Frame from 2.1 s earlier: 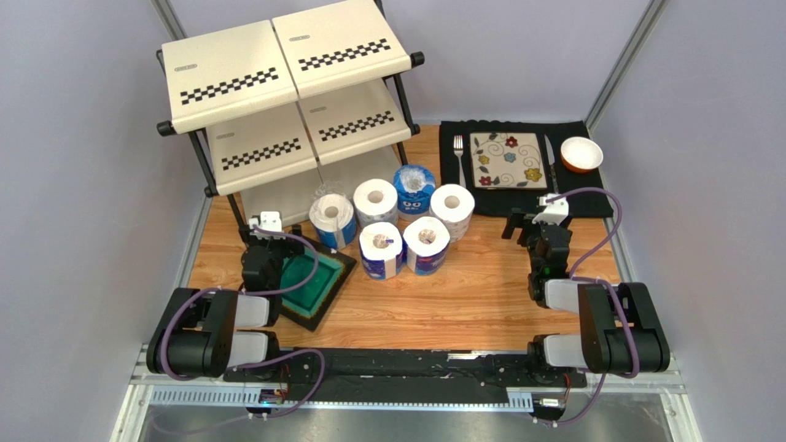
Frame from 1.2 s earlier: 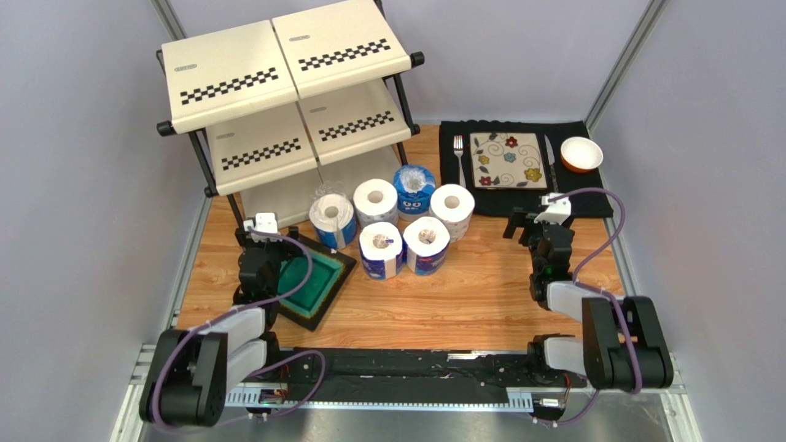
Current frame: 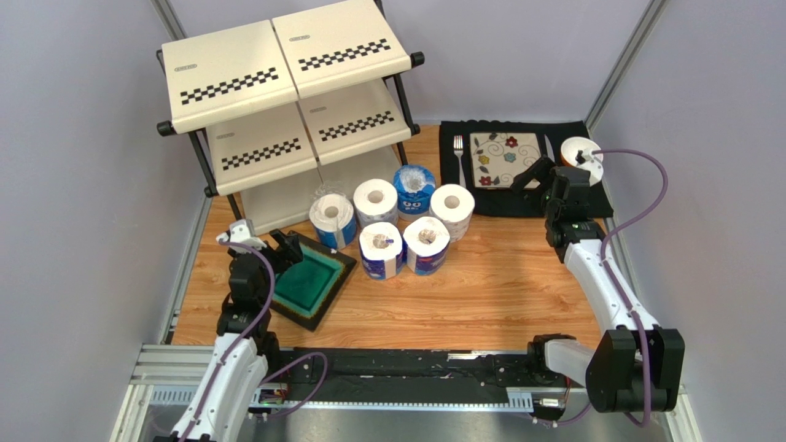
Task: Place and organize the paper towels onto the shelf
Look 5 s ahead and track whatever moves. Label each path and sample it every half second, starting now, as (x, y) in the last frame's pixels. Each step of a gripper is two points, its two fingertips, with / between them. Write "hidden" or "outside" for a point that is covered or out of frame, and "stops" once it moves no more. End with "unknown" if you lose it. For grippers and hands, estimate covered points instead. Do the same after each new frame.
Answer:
blue-and-white wrapped paper roll: (382, 250) (382, 250) (382, 250) (384, 249) (384, 249) (384, 250) (384, 247) (377, 224) (359, 183) (347, 156) (338, 141)
robot's left gripper: (270, 246)/(296, 236) (315, 252)/(340, 251) (330, 246)/(358, 248) (340, 230)/(369, 231) (349, 236)/(376, 238) (358, 236)/(381, 238) (368, 240)/(378, 241) (356, 213)/(366, 214) (331, 173)/(343, 172) (327, 151)/(339, 150) (312, 138)/(324, 135)
robot's right gripper: (517, 178)/(543, 199) (494, 186)/(519, 205) (494, 186)/(519, 204) (494, 186)/(519, 204) (494, 186)/(519, 204) (494, 187)/(520, 205) stops

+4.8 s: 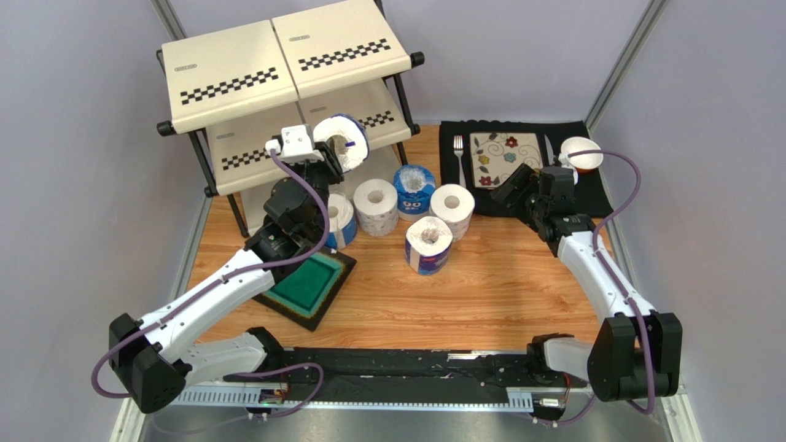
blue-and-white wrapped paper roll: (340, 142) (333, 139) (337, 139) (339, 133) (337, 127) (336, 120) (336, 114) (332, 109) stops
robot's left gripper: (317, 140)/(329, 138) (311, 137)/(322, 134) (315, 137)/(326, 135) (316, 131)/(328, 128) (314, 124)/(325, 122) (315, 117)/(326, 114) (312, 116)/(330, 111) (307, 112)/(329, 107) (309, 133)/(333, 127) (338, 156)/(365, 153) (358, 161)/(384, 161)

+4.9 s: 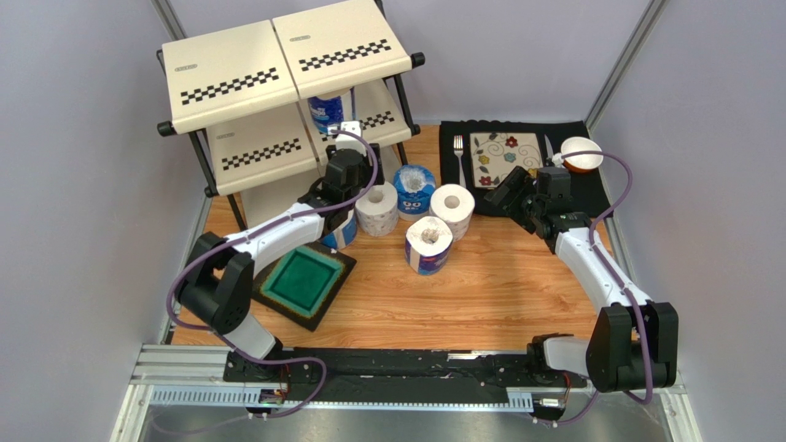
blue-and-white wrapped paper roll: (429, 246) (429, 246) (429, 246) (430, 246) (430, 246) (429, 246) (431, 246) (428, 251) (367, 207) (312, 174) (291, 154)
robot's left gripper: (354, 162)/(380, 162) (344, 187)/(368, 186) (376, 196)/(400, 200) (394, 230)/(417, 238) (402, 231)/(425, 239) (408, 227)/(430, 234) (412, 229)/(425, 232) (414, 233)/(425, 237) (355, 189)/(369, 191) (282, 174)/(297, 170) (261, 152)/(276, 146)

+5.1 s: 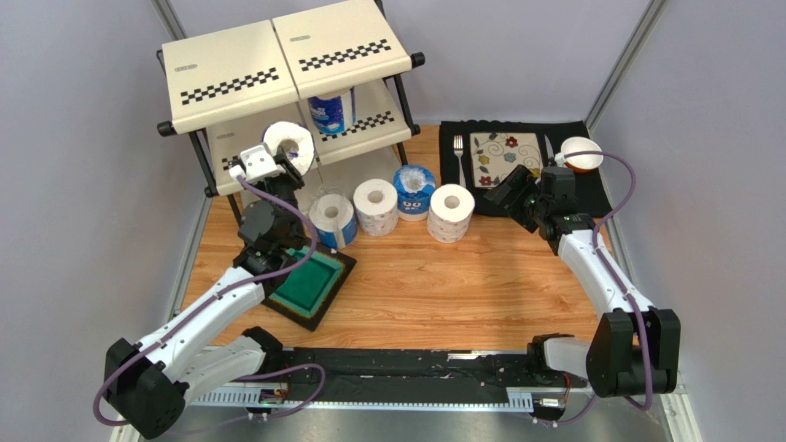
blue-and-white wrapped paper roll: (289, 149) (282, 136) (281, 131) (281, 130) (278, 127) (270, 125) stops
robot's left gripper: (263, 151)/(277, 145) (257, 138)/(271, 132) (259, 132)/(273, 127) (259, 132)/(272, 126) (255, 127)/(276, 118) (255, 125)/(278, 115) (252, 156)/(276, 148) (263, 186)/(287, 178) (240, 169)/(257, 158) (236, 152)/(245, 143) (231, 131)/(240, 123)
robot's right gripper: (487, 194)/(510, 212) (487, 194)/(510, 213) (487, 194)/(509, 213) (487, 194)/(509, 213) (487, 194)/(509, 213) (487, 194)/(509, 213) (480, 182)/(501, 199) (413, 145)/(430, 156) (383, 106)/(394, 120) (366, 102)/(377, 117) (358, 88)/(371, 104)

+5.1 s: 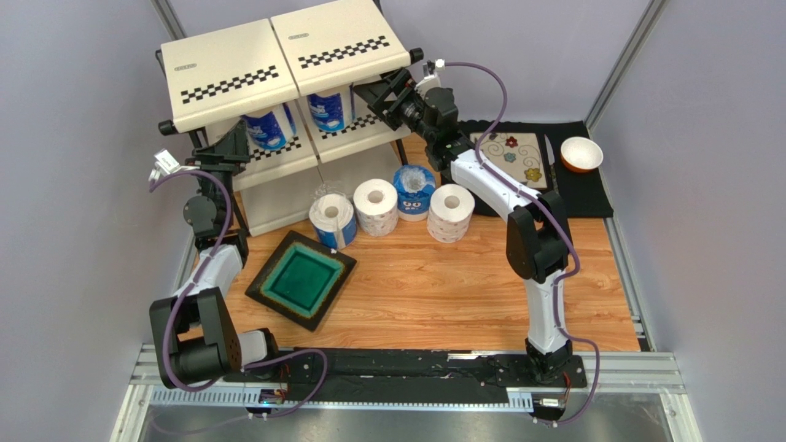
blue-and-white wrapped paper roll: (270, 123) (271, 122) (271, 122) (275, 118) (279, 114) (282, 106) stops
cream three-tier shelf: (296, 118) (297, 117) (297, 117) (301, 113) (305, 109) (307, 104) stops
robot's left gripper: (232, 129)/(240, 120) (239, 127)/(245, 118) (238, 118)/(243, 109) (242, 112)/(247, 103) (248, 107)/(253, 99) (270, 108)/(276, 101) (273, 117)/(278, 110) (269, 135)/(275, 131) (272, 173)/(284, 174) (287, 212)/(304, 207) (291, 221)/(308, 217)
robot's right gripper: (356, 87)/(370, 104) (348, 88)/(362, 104) (346, 81)/(361, 98) (344, 69)/(359, 86) (342, 71)/(357, 88) (341, 76)/(356, 92) (344, 79)/(359, 94) (363, 102)/(380, 117) (392, 120)/(416, 130) (420, 172)/(455, 179) (464, 191)/(498, 204)

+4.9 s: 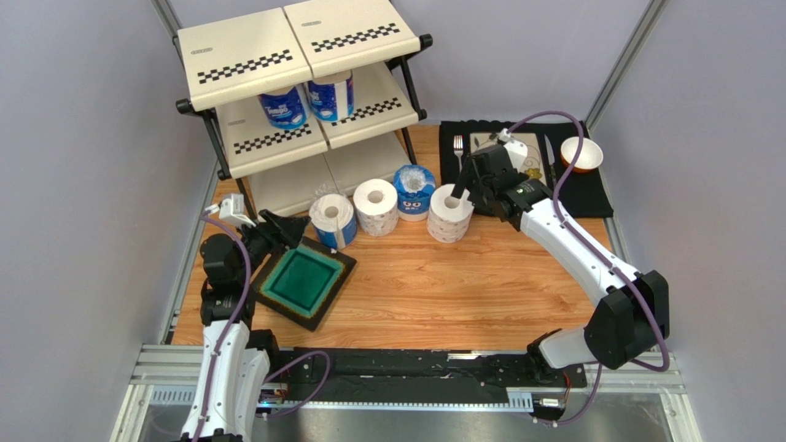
white dotted paper roll: (450, 214) (450, 214) (450, 214) (457, 210) (479, 51) (393, 32) (371, 41) (478, 130) (463, 203) (460, 224) (457, 235)
robot's left gripper: (291, 221)/(308, 217) (292, 224)/(309, 220) (293, 227)/(310, 223) (294, 229)/(311, 224) (296, 230)/(311, 226) (296, 231)/(312, 227) (296, 231)/(312, 227) (298, 232)/(313, 228) (298, 220)/(314, 217) (322, 216)/(340, 216) (329, 219)/(348, 220)
robot's right gripper: (460, 190)/(495, 203) (459, 202)/(493, 214) (456, 205)/(488, 216) (470, 209)/(475, 211) (503, 56)/(511, 61) (414, 22)/(422, 22) (393, 29)/(400, 28) (499, 126)/(508, 129) (477, 203)/(486, 205) (471, 219)/(480, 219) (459, 226)/(477, 227)

